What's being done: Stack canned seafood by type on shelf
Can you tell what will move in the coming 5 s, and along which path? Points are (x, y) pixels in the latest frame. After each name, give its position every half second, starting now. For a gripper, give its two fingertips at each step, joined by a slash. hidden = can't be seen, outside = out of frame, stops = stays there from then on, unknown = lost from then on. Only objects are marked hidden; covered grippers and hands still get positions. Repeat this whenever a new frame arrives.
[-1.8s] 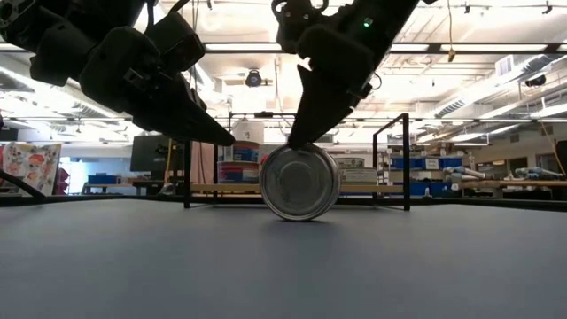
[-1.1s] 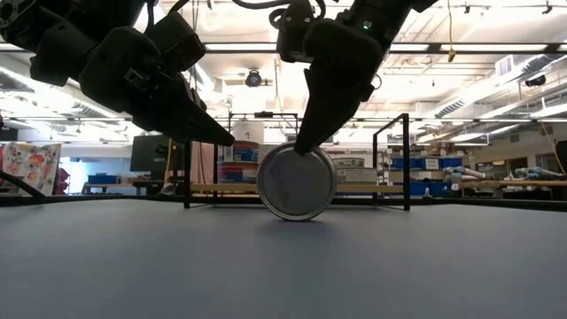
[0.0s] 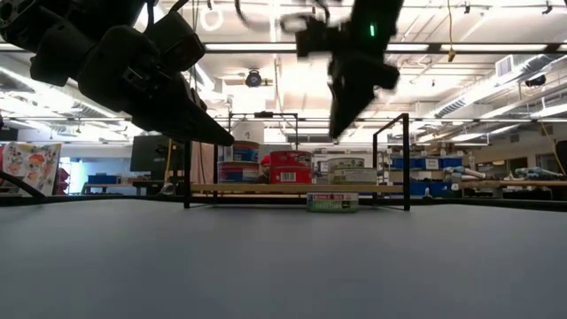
robot's right gripper: (333, 137)/(331, 133) (343, 192)/(340, 187) (344, 198)/(343, 197) (332, 175)/(332, 175) (343, 172)/(339, 170) (355, 199)/(349, 195) (343, 195)/(343, 195) (311, 148)/(311, 149) (362, 193)/(352, 189) (344, 195)/(342, 194) (334, 174)/(334, 174)

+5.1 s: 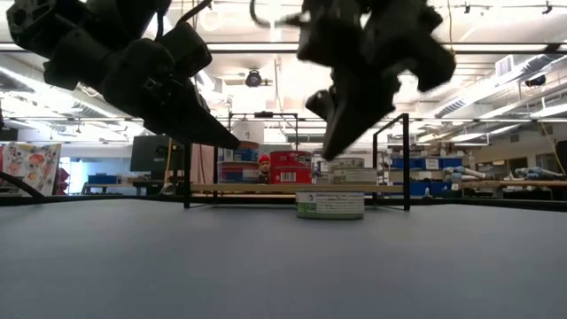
green-labelled seafood can: (330, 205) (330, 205) (326, 205) (324, 198) (323, 191) (322, 184) (322, 184) (322, 184) (322, 184) (322, 177) (317, 141)
robot's left gripper: (237, 145)/(237, 144) (267, 162)/(267, 162) (295, 191)/(295, 191) (305, 196)/(305, 196) (305, 199)/(305, 199) (306, 198)/(306, 198) (297, 205)/(297, 205) (276, 194)/(275, 194) stops
robot's right gripper: (329, 160)/(329, 160) (366, 198)/(366, 198) (346, 203)/(346, 202) (333, 194)/(333, 193) (300, 148)/(300, 147) (307, 149)/(306, 149) (333, 136)/(312, 127) (334, 143)/(303, 129) (341, 168)/(307, 154) (331, 164)/(312, 158) (317, 144)/(304, 138)

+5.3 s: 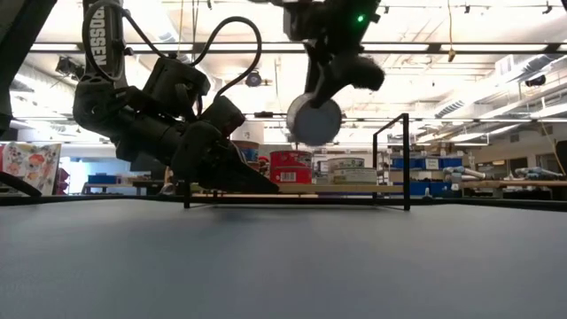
green-labelled seafood can: (315, 119) (343, 136) (353, 147) (354, 153) (355, 160) stops
robot's left gripper: (277, 190)/(276, 190) (279, 185)/(279, 185) (279, 185)/(279, 185) (279, 185)/(279, 185) (279, 185)/(279, 185) (272, 152)/(272, 151) (266, 125)/(266, 125) (266, 117)/(266, 117) (259, 105)/(259, 104) (215, 83)/(215, 82) (176, 74)/(175, 74)
robot's right gripper: (314, 108)/(308, 98) (344, 131)/(341, 119) (351, 147)/(349, 132) (351, 159)/(346, 135) (345, 153)/(342, 131) (334, 132)/(334, 127) (307, 104)/(307, 104) (363, 92)/(363, 92) (409, 100)/(409, 100) (424, 104)/(424, 104) (426, 104)/(426, 104)

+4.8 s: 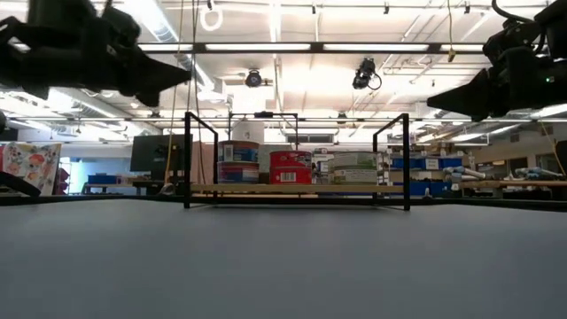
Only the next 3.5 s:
robot's left gripper: (192, 76)/(192, 76) (163, 85)/(163, 84) (156, 96)/(156, 96) (157, 100)/(157, 100) (159, 86)/(159, 85) stops
robot's right gripper: (426, 105)/(426, 105) (427, 104)/(427, 104) (429, 118)/(429, 118) (427, 110)/(427, 111) (426, 102)/(426, 103) stops

